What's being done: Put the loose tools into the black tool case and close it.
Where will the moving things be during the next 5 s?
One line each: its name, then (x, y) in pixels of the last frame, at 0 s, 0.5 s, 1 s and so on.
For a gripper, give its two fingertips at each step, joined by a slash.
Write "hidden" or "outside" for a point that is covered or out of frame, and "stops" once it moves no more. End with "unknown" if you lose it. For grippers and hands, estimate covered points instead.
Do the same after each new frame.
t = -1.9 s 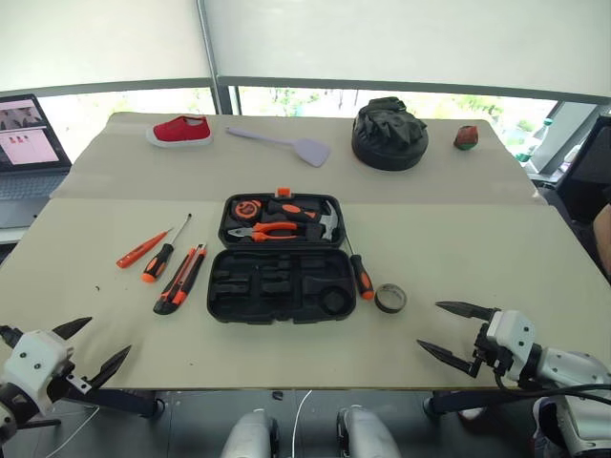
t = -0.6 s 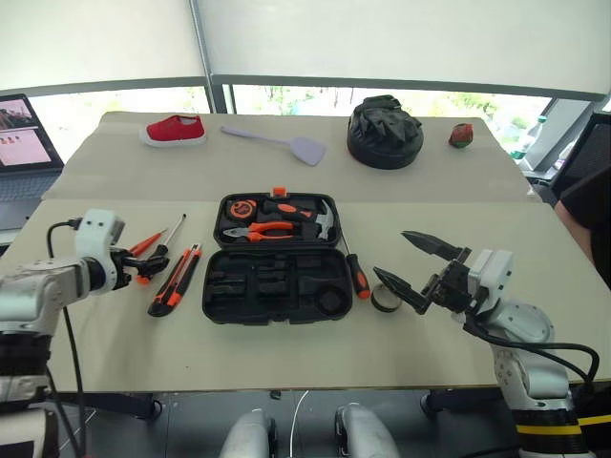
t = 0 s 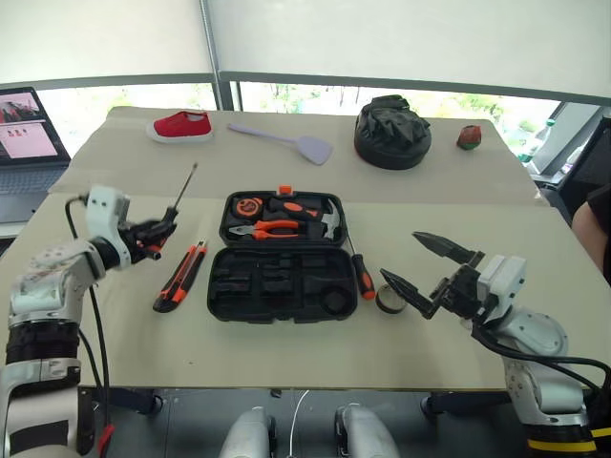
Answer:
black and orange screwdriver: (172, 209) (275, 255) (275, 255) (276, 256) (279, 257) (277, 258) (277, 259) (277, 259) (275, 259) (265, 261) (271, 259)
black and orange screwdriver: (357, 264) (357, 264) (359, 264) (361, 264) (361, 264) (359, 264) (359, 264) (361, 264) (357, 251) (321, 202) (294, 251)
roll of black tape: (390, 298) (390, 298) (391, 298) (393, 299) (393, 299) (393, 299) (393, 299) (395, 299) (402, 299) (396, 296) (404, 298)
left gripper: (168, 221)/(177, 225) (266, 250)/(266, 260) (270, 251)/(270, 259) (274, 253)/(274, 258) (279, 255)/(280, 260) (242, 253)/(251, 282) (217, 269)/(228, 311) (232, 266)/(242, 308) (226, 259)/(244, 302) (206, 253)/(229, 293) (188, 272)/(213, 311)
right gripper: (411, 233)/(380, 269) (414, 240)/(391, 283) (401, 240)/(379, 283) (389, 240)/(368, 283) (391, 242)/(368, 282) (441, 292)/(415, 321) (429, 258)/(400, 282) (383, 256)/(361, 285) (362, 259)/(358, 270) (339, 216)/(341, 229) (305, 251)/(306, 260)

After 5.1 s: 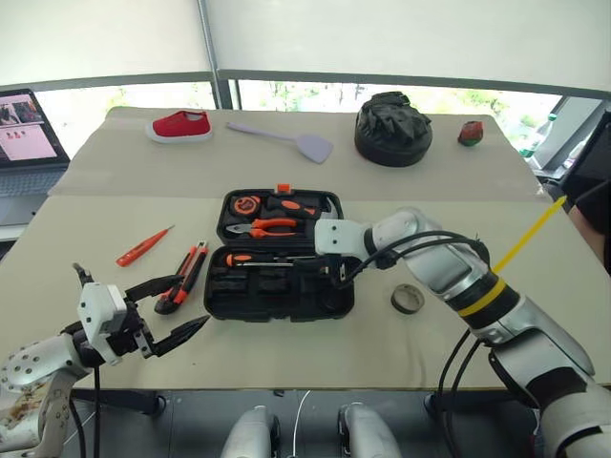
orange voltage tester pen: (143, 247) (139, 248) (139, 248) (137, 249) (132, 254) (140, 250) (142, 248) (139, 248) (157, 252) (202, 261) (243, 280)
left gripper: (184, 277)/(210, 316) (187, 271)/(214, 310) (186, 272)/(212, 311) (182, 267)/(210, 304) (161, 270)/(191, 301) (84, 282)/(124, 294) (77, 258)/(116, 263) (116, 248)/(145, 254) (151, 248)/(168, 256) (190, 256)/(200, 267) (227, 273)/(232, 284)
right gripper: (298, 262)/(298, 270) (294, 262)/(294, 270) (296, 242)/(293, 265) (285, 262)/(285, 268) (287, 260)/(284, 270) (337, 241)/(321, 271) (352, 221)/(329, 267) (349, 218)/(325, 265) (351, 219)/(329, 268) (359, 226)/(341, 278) (365, 237)/(350, 289)

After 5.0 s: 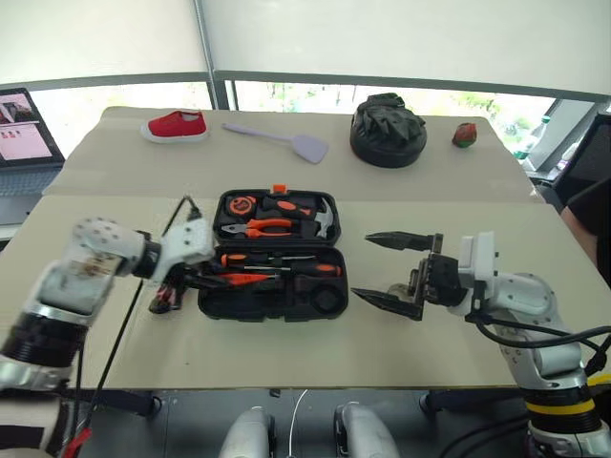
orange voltage tester pen: (243, 280) (254, 277) stops
left gripper: (227, 273)/(232, 284) (243, 272)/(244, 282) (245, 271)/(247, 282) (245, 271)/(248, 282) (261, 266)/(259, 285) (264, 265)/(263, 273) (265, 278)/(264, 283) (264, 276)/(263, 281) (261, 268)/(259, 273) (263, 266)/(260, 271) (263, 273)/(261, 278)
right gripper: (365, 237)/(350, 289) (360, 236)/(345, 287) (357, 237)/(341, 287) (351, 233)/(335, 282) (349, 230)/(331, 280) (347, 231)/(330, 280) (348, 235)/(331, 282) stops

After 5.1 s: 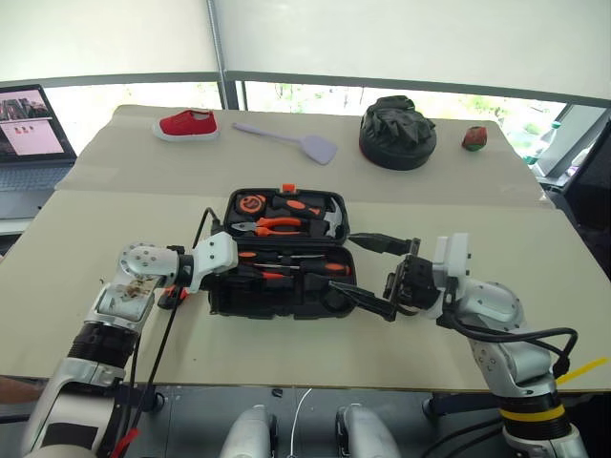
orange and black utility knife: (185, 275) (185, 275) (185, 275) (185, 275) (185, 275) (175, 281) (188, 274) (184, 276) (183, 268) (192, 249) (266, 283)
left gripper: (263, 274)/(262, 280) (265, 273)/(264, 279) (267, 273)/(266, 278) (255, 270)/(254, 276) (255, 270)/(254, 276) (162, 246)/(180, 262) (52, 303)/(96, 314) (147, 266)/(178, 279) (178, 255)/(203, 268) (189, 239)/(204, 254) (257, 271)/(257, 289)
right gripper: (347, 237)/(328, 281) (347, 236)/(328, 281) (347, 236)/(327, 281) (347, 235)/(327, 281) (347, 234)/(328, 279) (363, 248)/(348, 295) (358, 258)/(345, 308) (349, 253)/(336, 304) (347, 252)/(334, 302) (353, 256)/(340, 306) (360, 270)/(351, 322)

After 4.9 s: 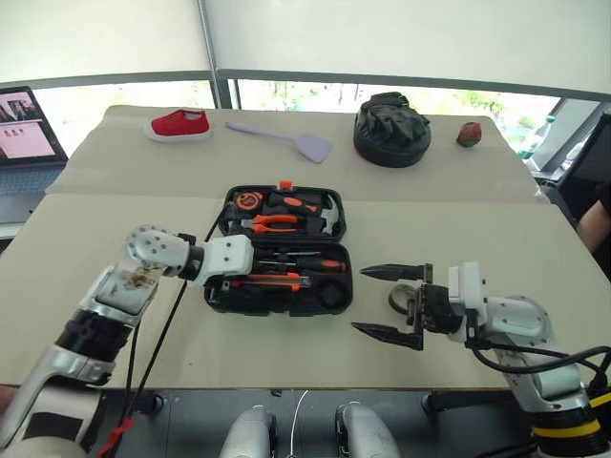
black tool case: (280, 251) (281, 251) (287, 253) stops
orange voltage tester pen: (252, 272) (254, 272) (260, 275) (261, 276) (264, 277) (262, 279) stops
orange and black utility knife: (265, 281) (268, 288) (273, 297) (275, 299) stops
roll of black tape: (407, 300) (407, 300) (408, 300) (409, 301) (409, 301) (409, 301) (411, 300) (416, 300) (422, 300) (385, 296) (355, 296)
left gripper: (256, 270)/(256, 287) (264, 276)/(263, 298) (279, 258)/(278, 292) (281, 277)/(280, 289) (287, 283)/(286, 289) (256, 268)/(266, 288) (241, 271)/(252, 315) (255, 274)/(265, 324) (270, 277)/(279, 334) (258, 287)/(268, 340) (249, 292)/(263, 344)
right gripper: (359, 271)/(350, 323) (365, 265)/(354, 317) (365, 264)/(353, 314) (362, 263)/(350, 312) (363, 264)/(349, 312) (428, 288)/(408, 327) (469, 308)/(445, 339) (439, 301)/(425, 326) (410, 294)/(406, 314) (376, 287)/(374, 311) (352, 285)/(353, 312)

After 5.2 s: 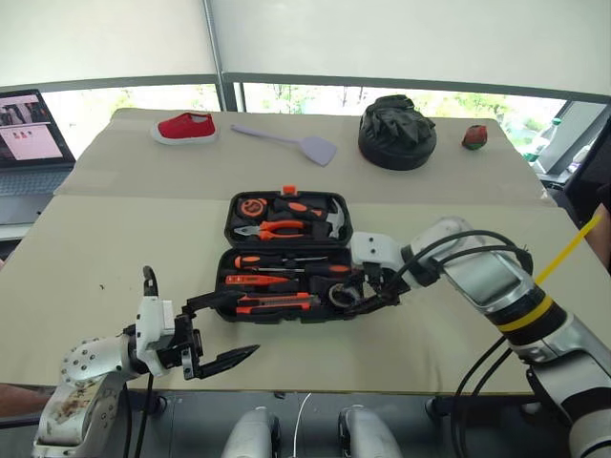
black tool case: (288, 257) (288, 257) (284, 258) (296, 275) (307, 291) (309, 294) (309, 277) (309, 248) (301, 268) (300, 294) (300, 294)
black and orange screwdriver: (281, 260) (281, 260) (275, 260) (288, 277) (298, 294) (299, 298) (300, 285) (300, 264) (293, 266) hidden hidden
black and orange screwdriver: (304, 269) (304, 269) (298, 270) (311, 289) (322, 307) (323, 311) (324, 297) (324, 273) (316, 277) hidden hidden
orange voltage tester pen: (260, 280) (260, 280) (255, 281) (265, 298) (275, 316) (276, 323) (278, 309) (279, 286) (272, 286) hidden hidden
orange and black utility knife: (273, 302) (273, 302) (268, 304) (277, 324) (287, 344) (291, 351) (292, 336) (293, 310) (285, 310) hidden hidden
roll of black tape: (344, 296) (341, 298) (337, 298) (350, 323) (364, 345) (369, 349) (369, 333) (367, 304) (357, 306) hidden hidden
left gripper: (245, 294)/(261, 345) (192, 261)/(216, 285) (210, 247)/(220, 252) (233, 260)/(237, 264) (221, 267)/(235, 277) (234, 258)/(244, 267) (251, 242)/(253, 248) (240, 223)/(245, 229) (203, 248)/(217, 261) (192, 260)/(209, 274) (230, 231)/(233, 234)
right gripper: (342, 284)/(345, 312) (366, 253)/(366, 286) (352, 245)/(353, 254) (359, 265)/(360, 270) (382, 268)/(376, 278) (380, 255)/(375, 265) (369, 239)/(369, 246) (370, 214)/(369, 221) (392, 240)/(385, 258) (398, 290)/(390, 311) (371, 335)/(371, 339)

